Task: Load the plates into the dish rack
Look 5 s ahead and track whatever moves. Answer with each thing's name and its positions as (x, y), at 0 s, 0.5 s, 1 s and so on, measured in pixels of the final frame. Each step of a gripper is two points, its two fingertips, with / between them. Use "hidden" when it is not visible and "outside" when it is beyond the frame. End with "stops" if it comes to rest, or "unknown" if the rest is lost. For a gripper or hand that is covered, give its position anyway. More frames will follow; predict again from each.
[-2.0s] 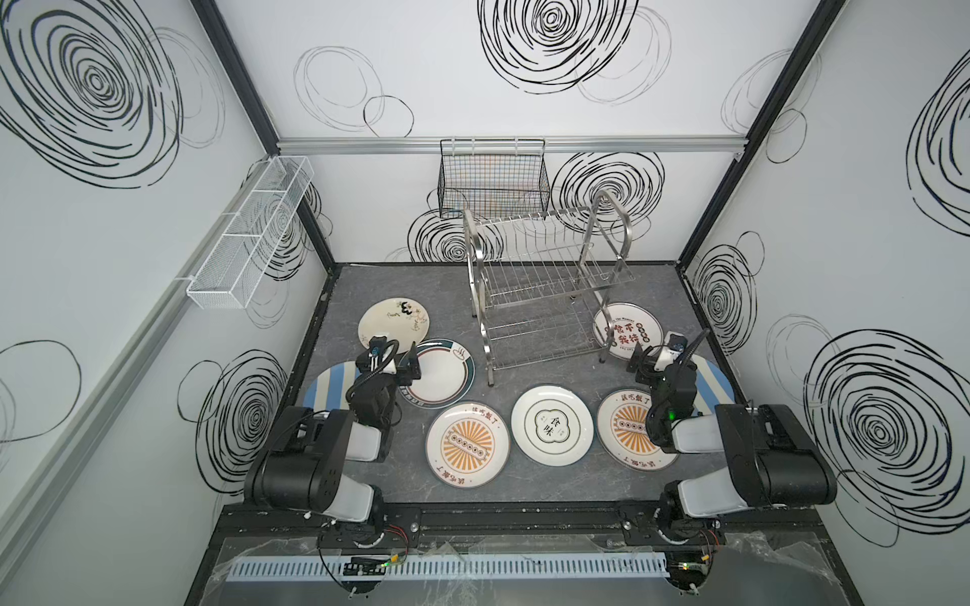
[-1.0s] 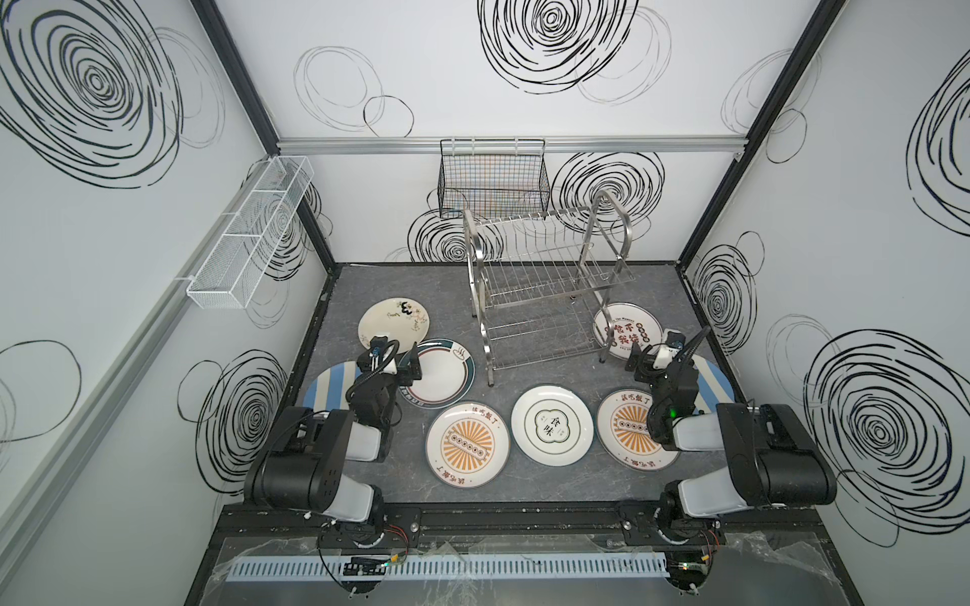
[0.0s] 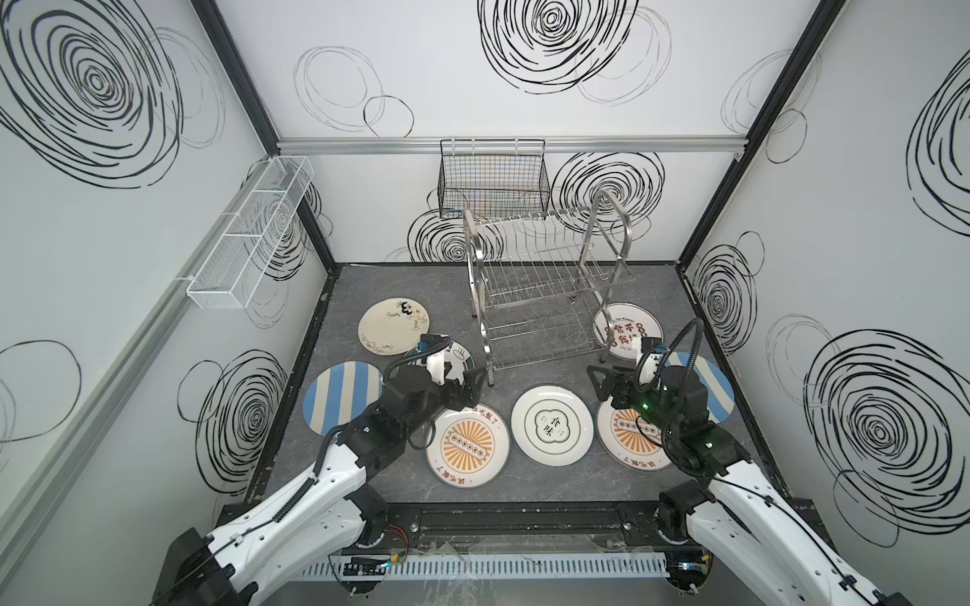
white plate with black emblem: (552, 424) (552, 424) (552, 424) (550, 423) (549, 421) (549, 421) (549, 421) (549, 421) (556, 414) (565, 405) (573, 396)
robot's left gripper: (455, 365)/(487, 372) (495, 398)/(524, 414) (503, 403)/(531, 421) (508, 408)/(534, 428) (507, 408)/(533, 427) (510, 413)/(536, 432) (511, 412)/(536, 431) (511, 411)/(536, 431) (511, 409)/(536, 429) (512, 392)/(538, 412) (470, 362)/(496, 372)
robot's right gripper: (586, 371)/(610, 371) (577, 420)/(597, 425) (575, 440)/(592, 449) (575, 442)/(588, 452) (575, 434)/(586, 444) (575, 439)/(588, 450) (578, 438)/(589, 447) (579, 436)/(587, 442) (582, 437)/(585, 439) (593, 426)/(594, 427) (607, 397)/(609, 398)

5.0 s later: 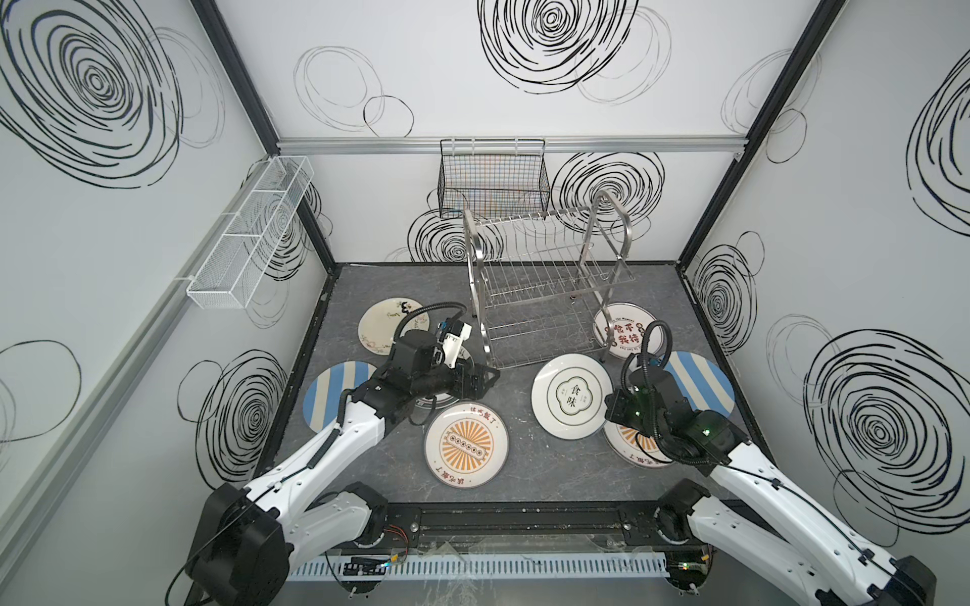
white plate with black emblem: (573, 397) (581, 376) (591, 329) (616, 254) (629, 205) (604, 197) stops
robot's left gripper: (473, 364)/(499, 374) (452, 347)/(479, 354) (451, 344)/(477, 351) (456, 345)/(481, 354) stops
robot's right gripper: (606, 399)/(608, 400) (617, 375)/(619, 376) (633, 331)/(636, 331) (659, 257)/(663, 257) (671, 215)/(674, 216) (635, 210)/(638, 210) stops

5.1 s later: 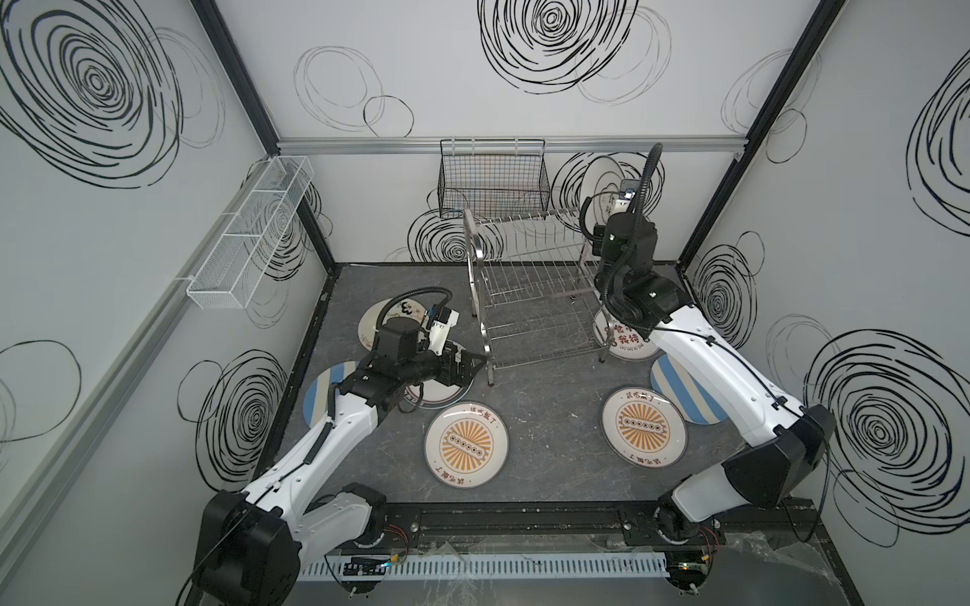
white plate with black emblem: (603, 203) (604, 193) (605, 184) (604, 191) (599, 201) (596, 209) (598, 219) (602, 229) stops
robot's left gripper: (460, 347)/(486, 360) (460, 347)/(486, 360) (460, 347)/(486, 360) (460, 347)/(486, 360) (460, 347)/(486, 360) (460, 347)/(486, 360) (460, 348)/(486, 361) (460, 348)/(486, 361) (458, 346)/(485, 359) (453, 351)/(481, 363) (465, 379)/(493, 389)
robot's right gripper: (629, 213)/(632, 214) (625, 214)/(627, 214) (632, 196)/(635, 196) (630, 205)/(632, 206) (627, 211)/(630, 212) (623, 215)/(626, 216) (623, 229)/(626, 229) (616, 230)/(635, 232) (625, 221)/(660, 223) (588, 344)/(617, 340) (586, 434)/(617, 435)

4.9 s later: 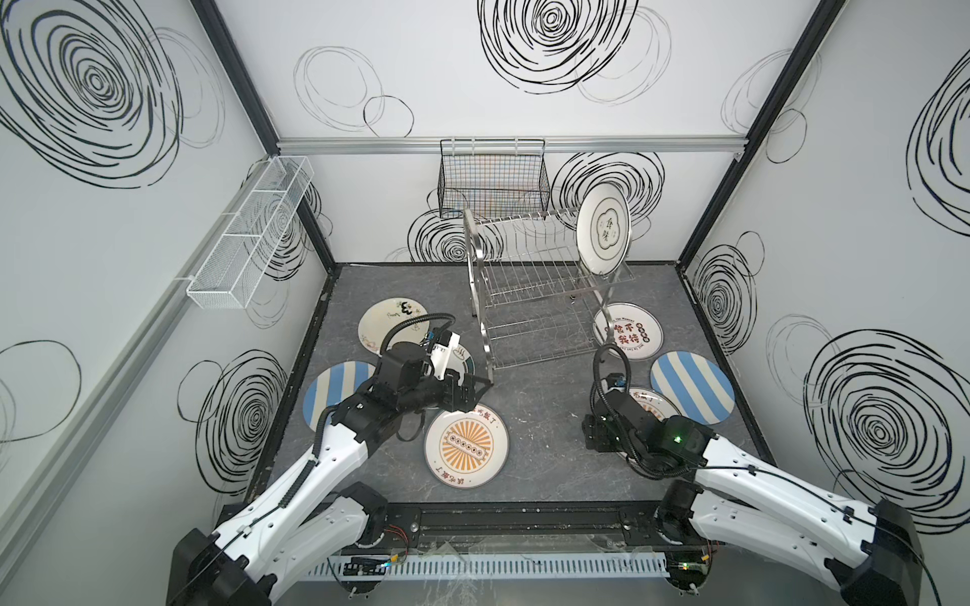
orange sunburst plate: (644, 427) (644, 427) (643, 428) (641, 430) (623, 436) (597, 430) (578, 427) stops
robot's right gripper: (583, 427)/(613, 426) (582, 427)/(612, 431) (583, 420)/(613, 426) (576, 424)/(607, 429) (555, 418)/(583, 421) (531, 419)/(557, 420) (506, 413)/(530, 412) (582, 415)/(606, 423) (596, 431)/(620, 441) (601, 430)/(616, 438) (604, 433)/(611, 437)

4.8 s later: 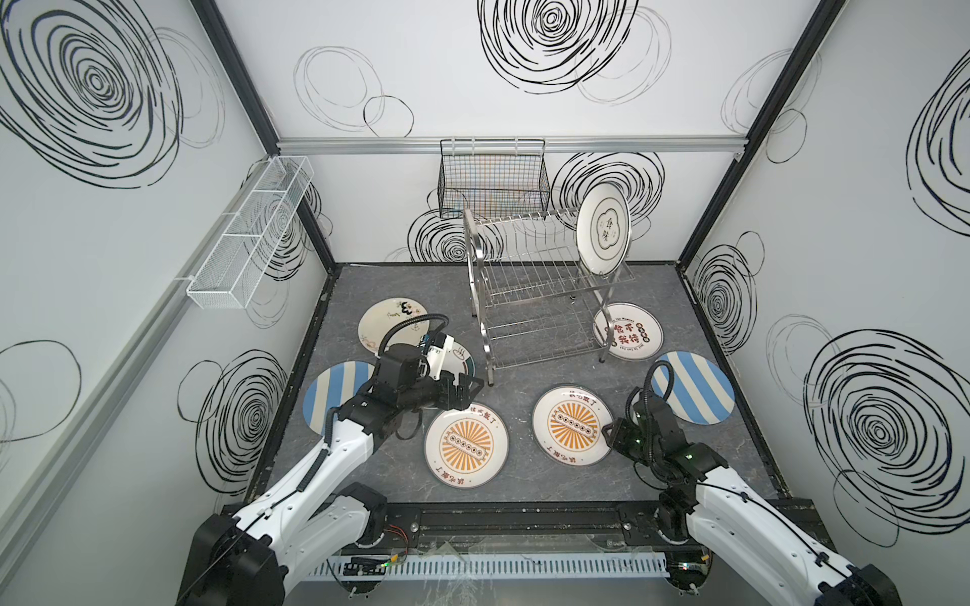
orange sunburst plate: (573, 426) (569, 421) (573, 411) (573, 396) (564, 370) (564, 324) (579, 258) (571, 208) (583, 206) (600, 202) (588, 213)
robot's left gripper: (457, 375)/(483, 383) (457, 375)/(483, 383) (457, 372)/(484, 380) (450, 349)/(477, 357) (439, 336)/(466, 342) (441, 337)/(469, 343) (454, 343)/(481, 352) stops
robot's right gripper: (602, 431)/(613, 437) (601, 428)/(605, 429) (608, 411)/(610, 412) (610, 387)/(612, 388) (601, 357)/(603, 357) (604, 308)/(606, 308) (623, 248)/(625, 248) (613, 197)/(616, 197) (615, 207)/(618, 207) (631, 202)/(634, 202) (615, 209)/(618, 209)

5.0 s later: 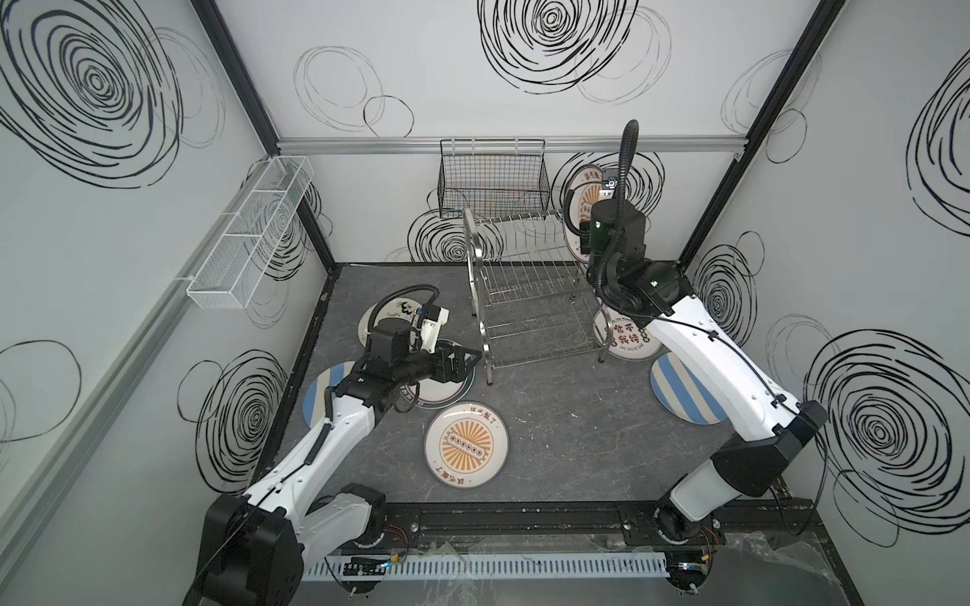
robot's right gripper: (615, 209)/(618, 209) (618, 206)/(621, 206) (614, 209)/(617, 209) (611, 220)/(614, 220) (608, 221)/(622, 221) (600, 208)/(634, 207) (620, 261)/(657, 261) (611, 370)/(642, 374) (639, 371)/(667, 385) (651, 372)/(679, 389) (641, 382)/(667, 397)

